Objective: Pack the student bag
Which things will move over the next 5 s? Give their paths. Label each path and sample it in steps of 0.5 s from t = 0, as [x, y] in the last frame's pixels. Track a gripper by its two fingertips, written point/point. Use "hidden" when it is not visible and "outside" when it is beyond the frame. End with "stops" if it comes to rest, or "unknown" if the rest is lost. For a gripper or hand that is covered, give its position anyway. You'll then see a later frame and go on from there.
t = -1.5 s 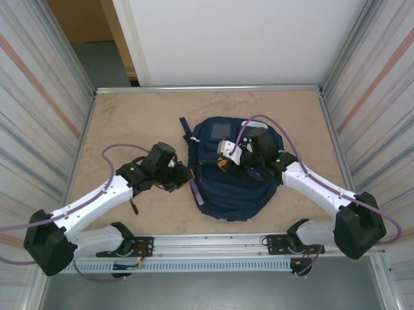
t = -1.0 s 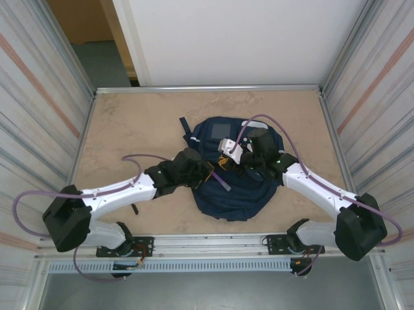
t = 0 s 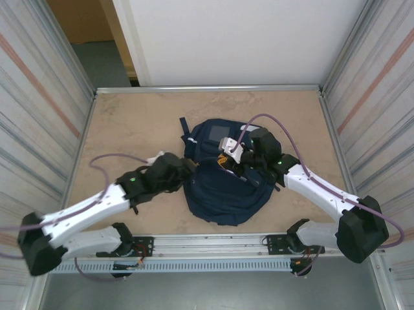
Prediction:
black pen: [131, 202] [131, 202] [131, 202] [133, 201] [144, 198] [165, 192] [190, 187] [215, 182] [230, 180] hidden hidden
robot's left gripper: [184, 175]/[192, 166] [114, 205]/[130, 185] [121, 204]/[139, 191] [128, 199]/[133, 195] [135, 194]/[136, 193] [168, 182]/[171, 181] [209, 181]/[210, 179] [221, 180]/[227, 171] [180, 177]/[189, 171] [178, 155]/[189, 154] [209, 163]/[219, 166]
robot's right gripper: [219, 160]/[219, 159] [219, 163]/[220, 162] [221, 166]/[221, 165] [221, 168]/[221, 167] [220, 169]/[221, 168] [221, 165]/[221, 164] [221, 164]/[221, 163] [222, 162]/[222, 161] [219, 167]/[220, 166] [220, 189]/[228, 164] [256, 163]/[275, 169]

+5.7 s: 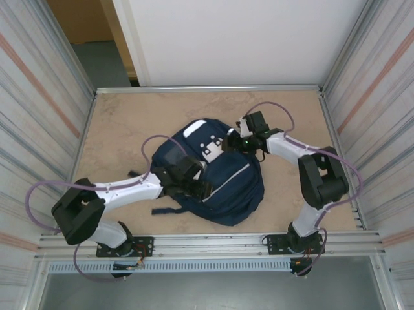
robot's left gripper: [198, 188]/[208, 191] [199, 172]/[207, 177] [188, 176]/[203, 178] [193, 189]/[201, 188] [189, 190]/[201, 186] [194, 190]/[198, 189] [200, 184]/[200, 184] [203, 181]/[204, 181] [206, 179]/[206, 178] [207, 177]/[207, 177] [206, 175]/[206, 175]
robot's right gripper: [223, 147]/[238, 148] [248, 128]/[271, 131] [238, 166]/[253, 166] [229, 179]/[242, 181] [228, 188]/[241, 190] [226, 187]/[238, 189] [226, 191]/[241, 194] [208, 201]/[218, 200] [211, 200]/[221, 199] [216, 196]/[222, 196] [218, 193]/[219, 193]

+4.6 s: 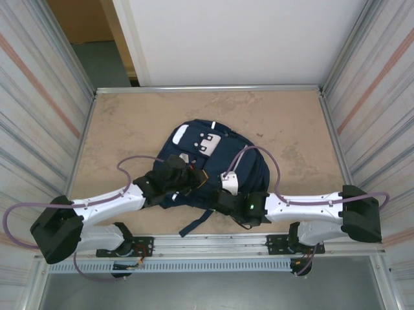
navy blue backpack: [212, 167] [209, 164] [204, 160] [203, 153] [201, 154] [198, 157] [196, 157] [195, 153] [192, 155] stops
robot's left gripper: [207, 176]/[207, 176] [204, 173]/[204, 173] [190, 165]/[190, 165] [180, 141]/[184, 138] [160, 161]/[176, 153] [170, 172]/[176, 168] [166, 168]/[166, 168] [162, 147]/[162, 146] [152, 160]/[157, 156] [161, 171]/[162, 171] [158, 164]/[159, 164]
robot's right gripper: [215, 195]/[221, 194] [219, 193]/[220, 193] [229, 183]/[230, 183] [201, 179]/[201, 179] [183, 183]/[183, 183] [177, 188]/[178, 188] [186, 188]/[186, 188] [210, 181]/[210, 181] [183, 188]/[183, 188] [177, 195]/[177, 195] [197, 181]/[197, 181]

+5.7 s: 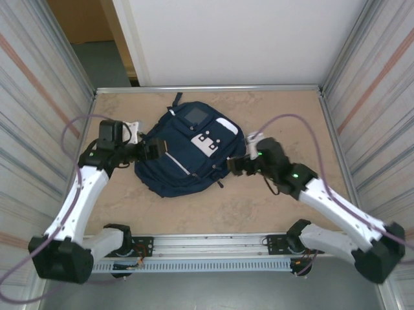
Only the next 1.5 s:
robot's left gripper: [145, 150]/[164, 147] [133, 155]/[155, 158] [132, 147]/[153, 150] [132, 143]/[153, 147]
robot's right gripper: [232, 159]/[253, 152] [283, 159]/[307, 165] [278, 149]/[300, 152] [277, 141]/[298, 143]

